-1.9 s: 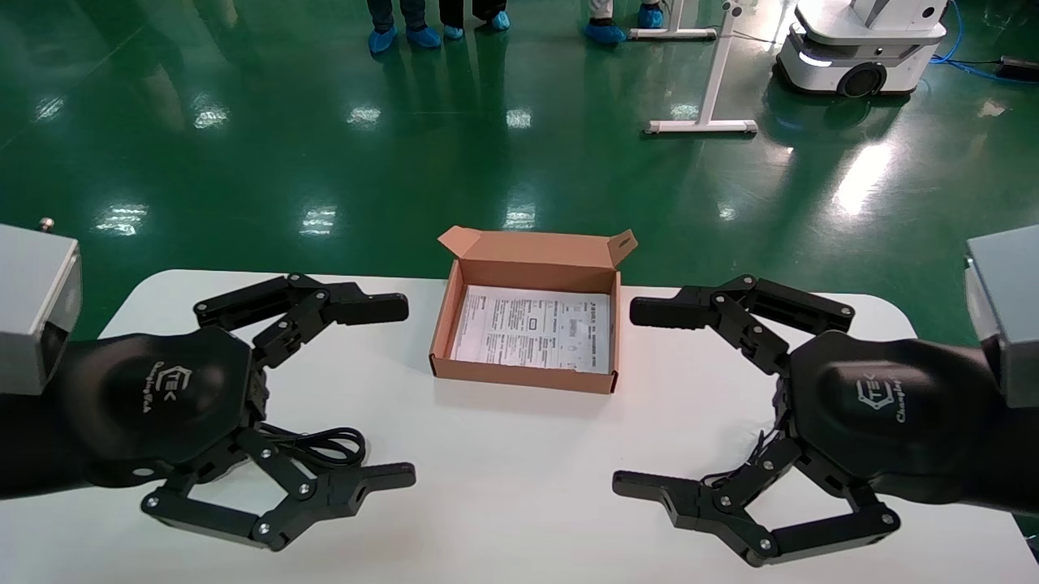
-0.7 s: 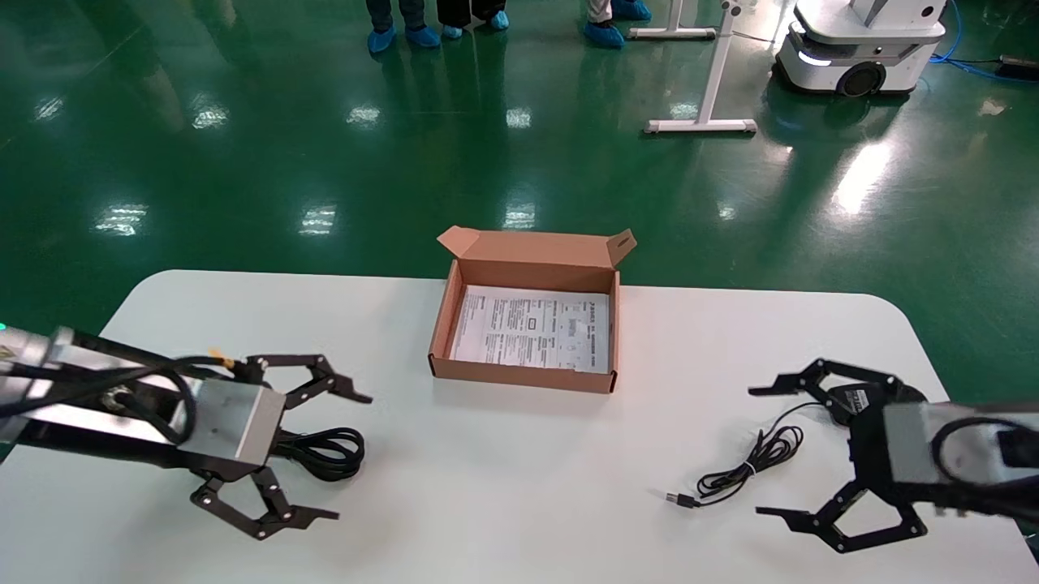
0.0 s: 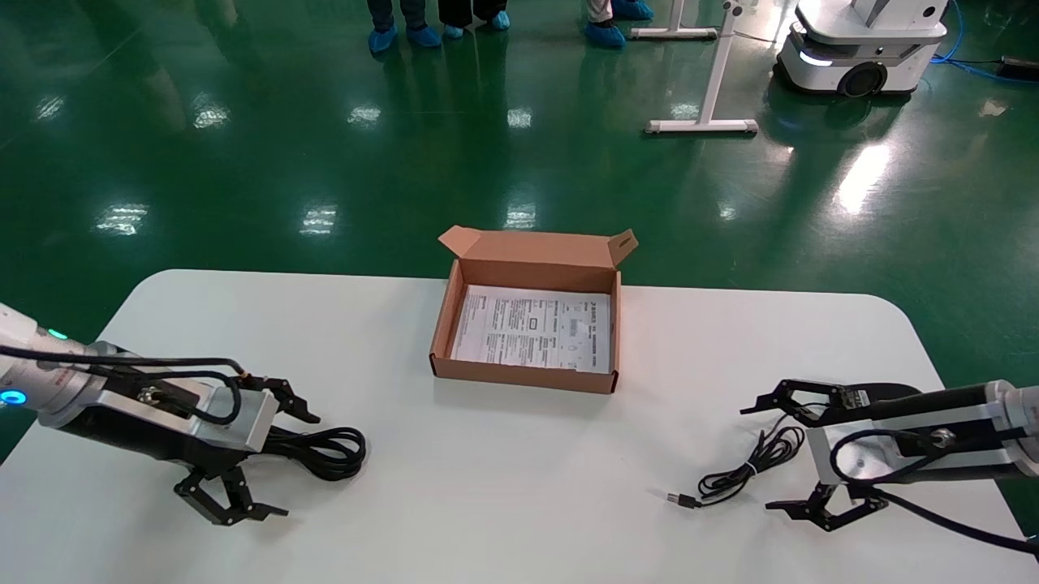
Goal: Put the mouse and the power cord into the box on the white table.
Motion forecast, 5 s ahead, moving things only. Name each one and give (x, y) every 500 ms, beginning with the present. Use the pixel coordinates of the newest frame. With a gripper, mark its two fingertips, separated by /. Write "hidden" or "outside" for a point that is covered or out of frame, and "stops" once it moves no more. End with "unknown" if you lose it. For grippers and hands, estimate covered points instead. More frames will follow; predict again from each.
black wired mouse: (851, 415) (851, 415) (851, 415) (850, 415) (847, 415) (713, 307) (590, 235) (523, 300) (514, 334) (520, 342) (524, 338)
coiled black power cord: (289, 453) (289, 453) (289, 453) (291, 456) (291, 462) (289, 303) (299, 157) (343, 93) (335, 131) (358, 164) (438, 227)
robot's left gripper: (275, 501)/(306, 429) (261, 499)/(290, 429) (265, 495)/(291, 433) (277, 484)/(293, 445) (287, 467)/(292, 454) (274, 358)/(275, 351) (296, 151)/(295, 144) (329, 103)/(328, 95) (324, 128)/(322, 121) (342, 161)/(341, 154) (458, 233)/(458, 226)
robot's right gripper: (779, 497)/(758, 422) (779, 500)/(757, 428) (776, 497)/(756, 432) (766, 484)/(753, 443) (758, 467)/(754, 453) (746, 341)/(745, 334) (619, 176)/(619, 169) (524, 238)/(523, 231) (533, 314)/(532, 308) (539, 318)/(537, 308) (658, 244)/(657, 211)

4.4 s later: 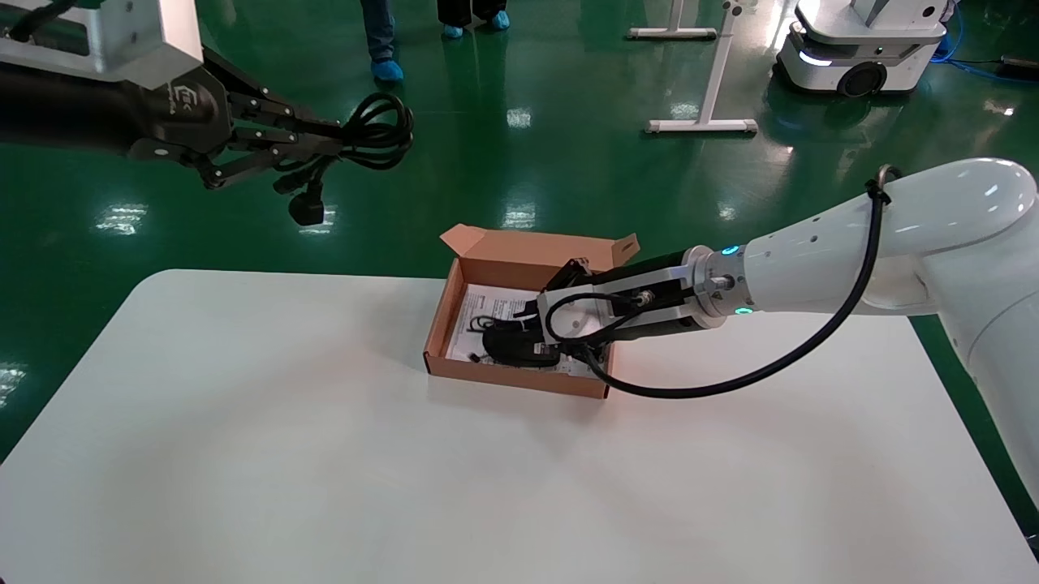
coiled black power cord: (343, 151) (422, 214) (502, 278) (523, 311) (538, 319) stops
robot's left gripper: (334, 151)/(333, 144) (431, 215)/(431, 208) (508, 280)/(508, 274) (517, 307)/(517, 301) (523, 313)/(524, 298) (530, 320)/(525, 278) (504, 328)/(487, 256) (451, 361)/(434, 266) (388, 460)/(388, 326) (382, 473)/(384, 334) (386, 463)/(387, 328)
robot's right gripper: (535, 325)/(533, 316) (623, 256)/(621, 229) (755, 250)/(759, 193) (777, 272)/(783, 199) (765, 271)/(776, 195) (726, 269)/(745, 191) (692, 286)/(717, 203) (665, 343)/(687, 245) (648, 463)/(655, 329) (647, 479)/(653, 340) (648, 467)/(655, 333)

